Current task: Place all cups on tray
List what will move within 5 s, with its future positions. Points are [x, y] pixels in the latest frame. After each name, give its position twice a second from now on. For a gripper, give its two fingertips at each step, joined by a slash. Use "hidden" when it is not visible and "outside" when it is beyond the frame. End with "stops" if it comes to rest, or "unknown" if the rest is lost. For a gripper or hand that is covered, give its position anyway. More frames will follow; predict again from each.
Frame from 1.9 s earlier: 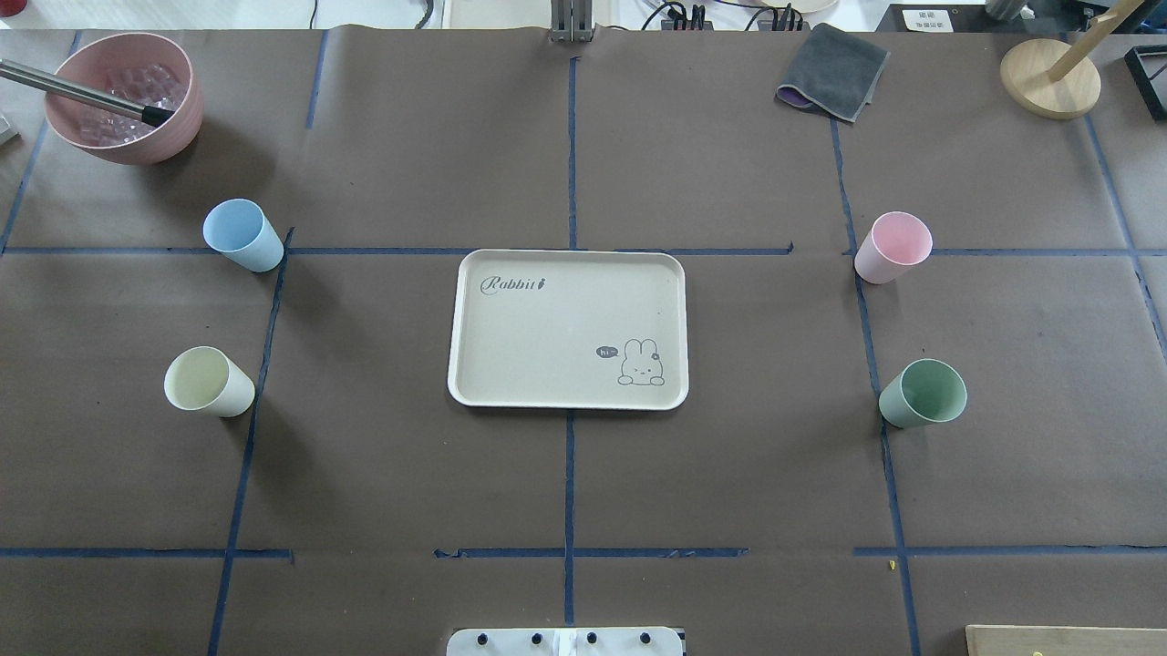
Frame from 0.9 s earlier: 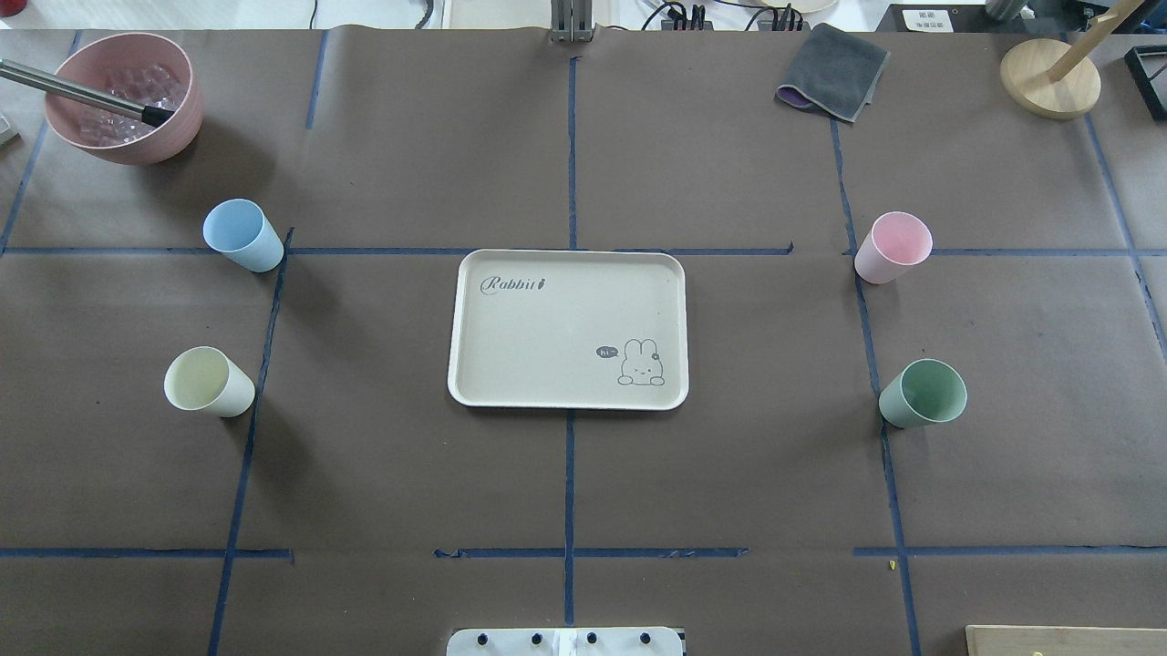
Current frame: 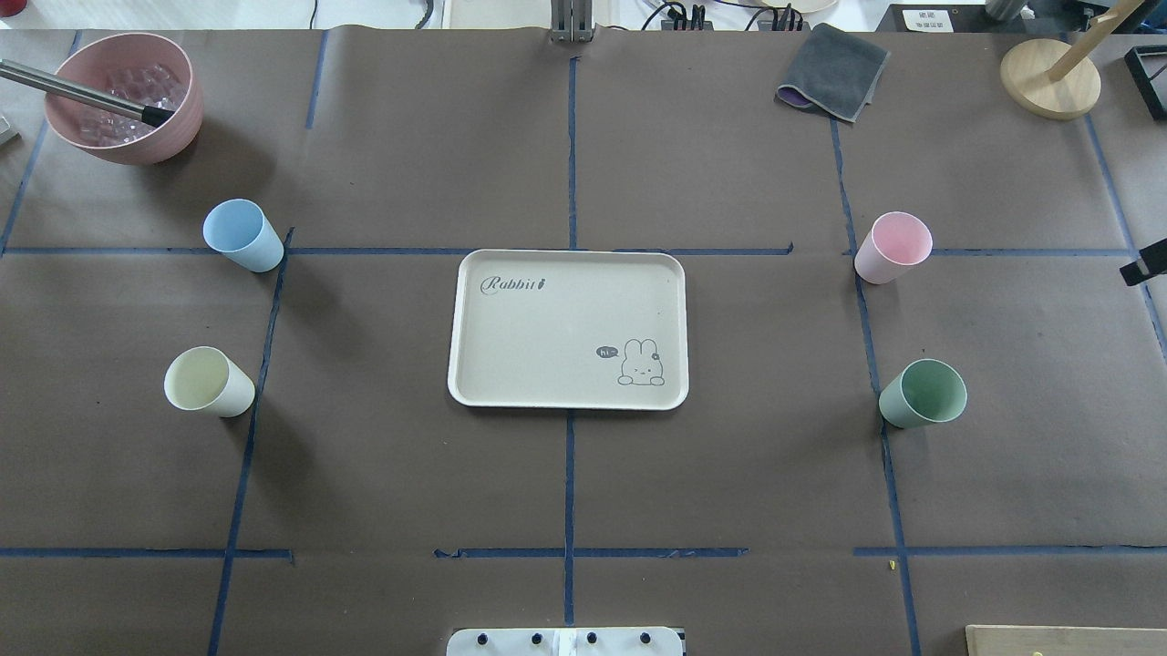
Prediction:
green cup: [923, 394] [923, 394] [923, 394] [923, 394] [923, 394] [922, 394] [897, 386] [813, 359] [687, 323] [657, 345] [657, 360]
robot's right gripper: [1130, 278]/outside [1007, 291]/[1080, 288] [900, 326]/[977, 332] [913, 352]/[990, 356] [935, 372]/[1005, 374] [925, 393]/[988, 393] [933, 396]/[943, 396] [848, 369]/[851, 369] [712, 337]/[714, 338] [679, 358]/[681, 359] [676, 369]/[694, 377]

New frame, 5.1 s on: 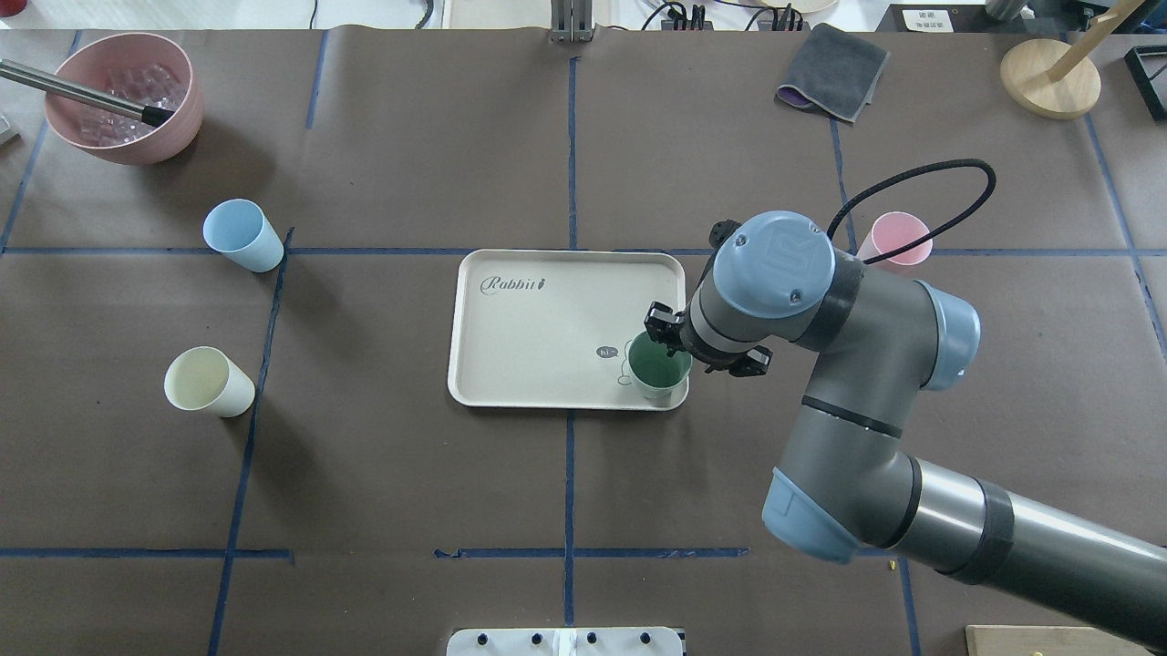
blue cup: [243, 235] [243, 235] [243, 235] [243, 235] [243, 235] [243, 235] [285, 233] [360, 230] [445, 233] [487, 267] [490, 275]
robot's left gripper: outside outside outside/[30, 233] [51, 211]/[129, 206] [147, 210]/[215, 198] [178, 241]/[240, 231] [215, 238]/[232, 235] [288, 219]/[291, 218] [421, 248]/[423, 247] [465, 286]/[469, 284] [420, 294]/[464, 276]
robot's right gripper: [676, 353]/[706, 365] [738, 272]/[808, 292] [941, 252]/[1013, 254] outside outside stops

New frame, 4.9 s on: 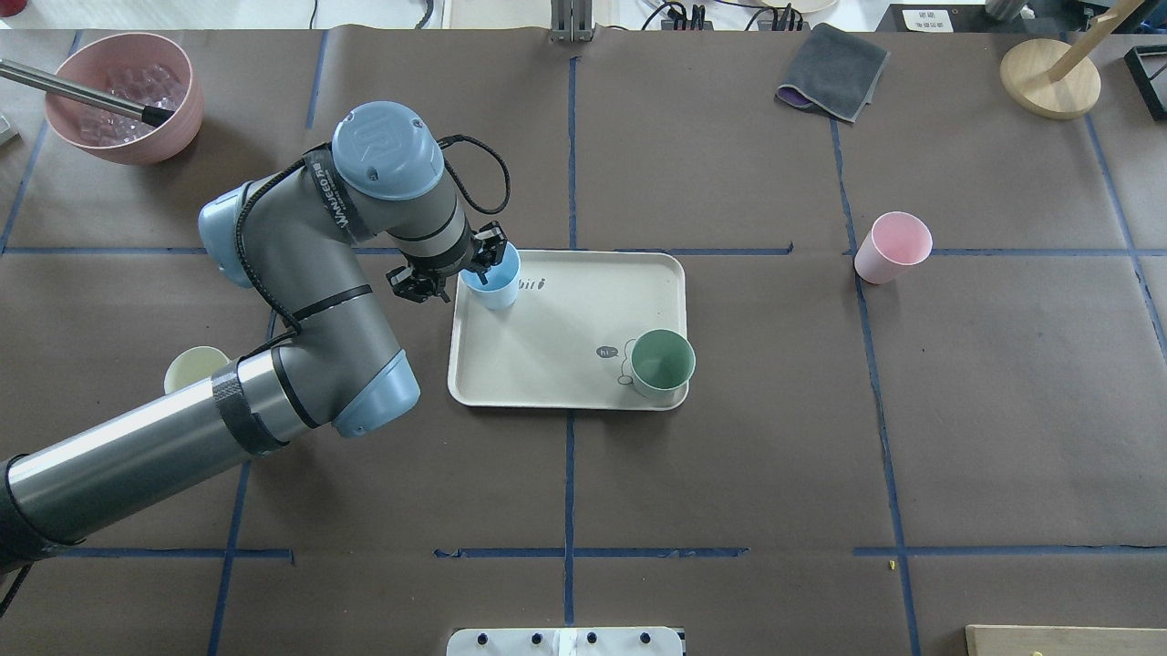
pink cup: [893, 248] [893, 248] [893, 248] [893, 248] [893, 248] [891, 247] [865, 248] [785, 254] [706, 261] [659, 267] [657, 274]
robot's left gripper: [443, 294]/[476, 279] [322, 299]/[397, 280] [282, 305]/[361, 288] stops
robot's right gripper: outside [1164, 274]/outside [1028, 196]/[1099, 202] [915, 209]/[982, 214] [897, 233]/[962, 236] [894, 255]/[947, 256] [897, 250]/[903, 250] [816, 242]/[818, 243] [719, 258]/[721, 259] [676, 289]/[678, 290] [668, 281]/[691, 290]

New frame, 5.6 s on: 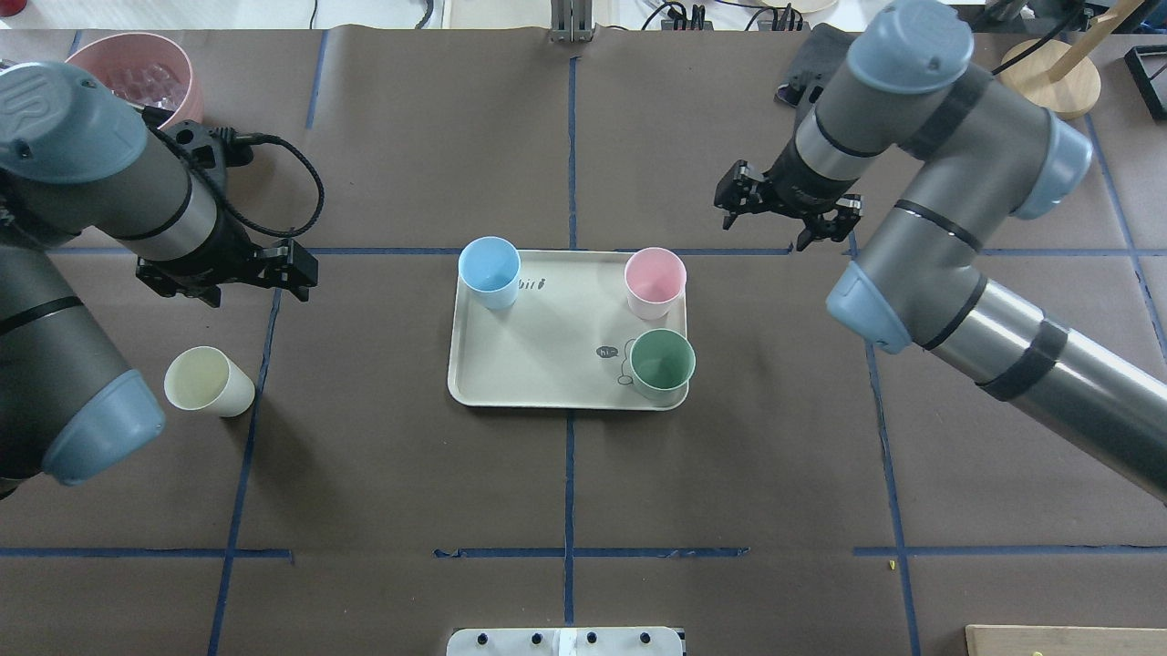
pale yellow cup: [208, 381] [208, 381] [208, 381] [208, 381] [208, 381] [208, 382] [250, 356] [313, 331] [458, 339] [480, 363] [483, 365]
robot's left gripper: [220, 300]/[301, 295] [117, 331]/[197, 331] [116, 345]/[193, 337] [126, 363]/[203, 353] [144, 383]/[216, 375] [166, 385]/[224, 373] [205, 376]/[207, 375] [281, 341]/[284, 340] [427, 354]/[429, 353] [460, 374]/[464, 371] [369, 357]/[436, 333]
robot's right gripper: [732, 227]/[798, 246] [895, 231]/[962, 236] [926, 235]/[993, 238] [931, 239]/[999, 242] [932, 240]/[999, 243] [931, 240]/[998, 243] [931, 240]/[998, 243] [931, 239]/[998, 242] [931, 239]/[998, 242] [934, 241]/[1001, 244] [939, 245]/[1006, 247]

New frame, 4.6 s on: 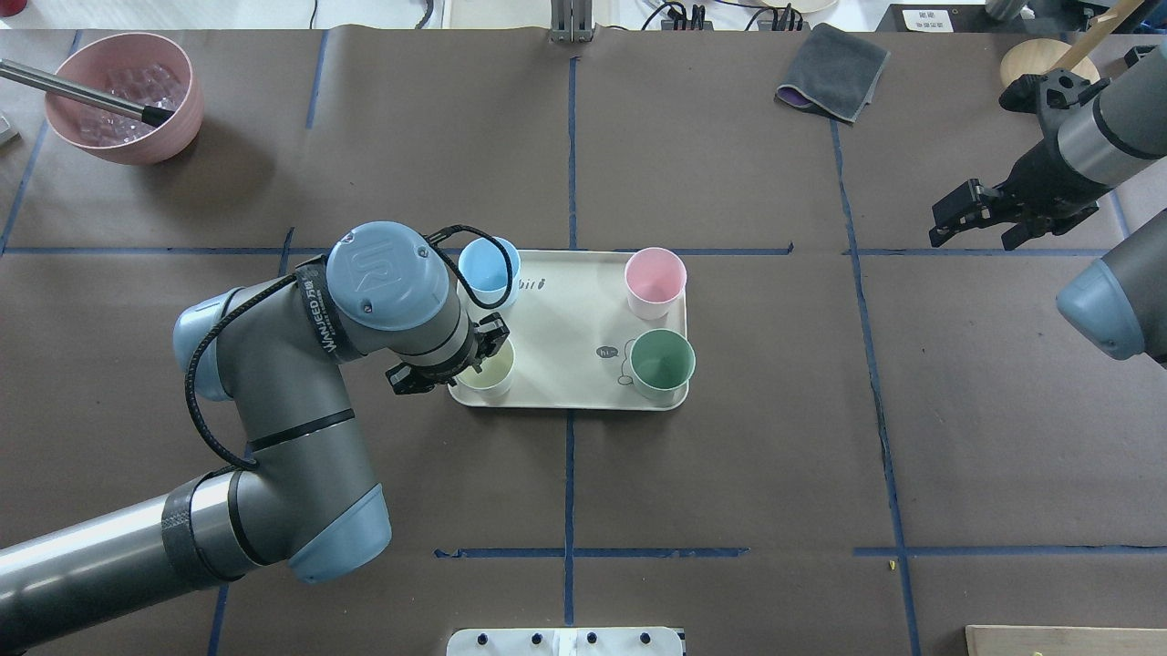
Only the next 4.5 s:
robot's left gripper: [455, 375]/[469, 368] [340, 350]/[414, 327] [105, 287]/[190, 291] outside outside outside outside stops
robot's right gripper: [934, 242]/[1001, 244] [942, 246]/[1009, 247] [1047, 238]/[1113, 231] outside outside outside outside stops

